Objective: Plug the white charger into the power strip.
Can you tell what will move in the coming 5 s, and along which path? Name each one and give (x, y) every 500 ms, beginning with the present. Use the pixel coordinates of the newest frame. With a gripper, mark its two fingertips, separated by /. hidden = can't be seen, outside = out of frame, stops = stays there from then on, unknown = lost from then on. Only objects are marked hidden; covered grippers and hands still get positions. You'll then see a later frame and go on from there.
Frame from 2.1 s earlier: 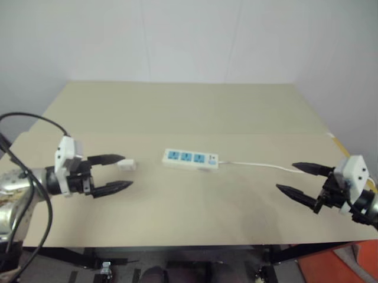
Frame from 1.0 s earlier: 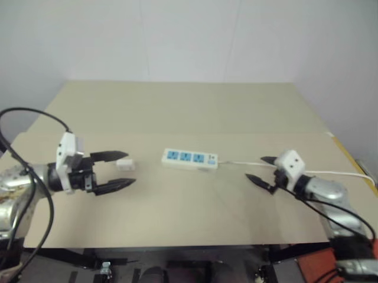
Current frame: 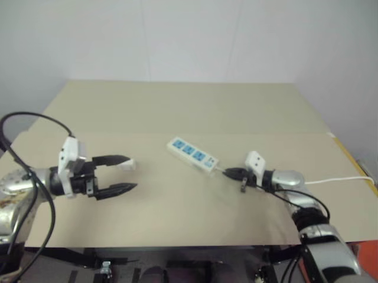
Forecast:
white power strip with blue sockets: (193, 154) (189, 173) (189, 177) (190, 176) (186, 177) (186, 179) (185, 180) (181, 180) (178, 180) (173, 188) (168, 196)
white charger: (126, 165) (126, 165) (126, 165) (126, 165) (124, 166) (124, 166) (124, 166) (121, 167) (118, 167) stops
left gripper: (131, 159)/(138, 185) (134, 158)/(140, 185) (136, 159)/(142, 185) (137, 162)/(142, 187) (135, 163)/(139, 189) (135, 164)/(139, 190) (135, 163)/(140, 190) (131, 157)/(136, 184) (130, 144)/(135, 171) (122, 137)/(121, 163) (117, 138)/(109, 163)
right gripper: (224, 170)/(222, 173) (230, 177)/(223, 190) (223, 172)/(212, 191) (205, 170)/(193, 187) (203, 172)/(192, 190) (205, 176)/(194, 195) (201, 176)/(191, 195) (198, 175)/(188, 194) (194, 174)/(186, 192) (189, 179)/(185, 200) (184, 184)/(182, 207)

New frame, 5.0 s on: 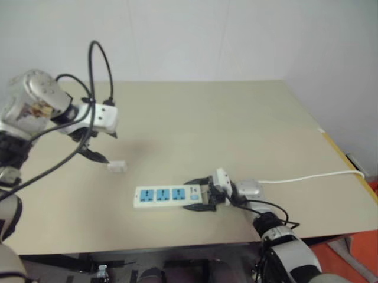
white charger: (118, 167) (119, 166) (122, 165) (123, 164) (124, 164) (124, 163) (150, 140) (180, 141) (183, 166) (183, 179) (184, 184)
left gripper: (117, 138)/(109, 163) (126, 144)/(120, 166) (127, 152)/(122, 174) (127, 154)/(122, 176) (131, 157)/(127, 177) (130, 159)/(128, 171) (153, 138)/(153, 149) (185, 132)/(188, 143) (189, 155)/(191, 167) (189, 170)/(191, 183) (189, 176)/(191, 188)

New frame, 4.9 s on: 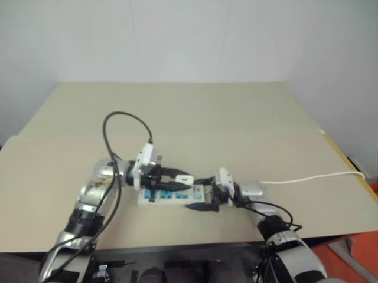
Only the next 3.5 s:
white charger: (184, 183) (182, 190) (182, 192) (183, 193) (183, 193) (183, 194) (185, 195) (186, 196)
left gripper: (190, 175)/(192, 187) (187, 182)/(190, 194) (187, 183)/(190, 195) (187, 185)/(190, 197) (188, 180)/(190, 197) (180, 168)/(182, 193) (161, 160)/(165, 184) (143, 152)/(147, 176)
right gripper: (188, 183)/(185, 206) (188, 183)/(185, 206) (188, 184)/(185, 206) (188, 185)/(185, 207) (188, 185)/(186, 207) (197, 185)/(194, 207) (222, 184)/(217, 207) (246, 182)/(240, 206)

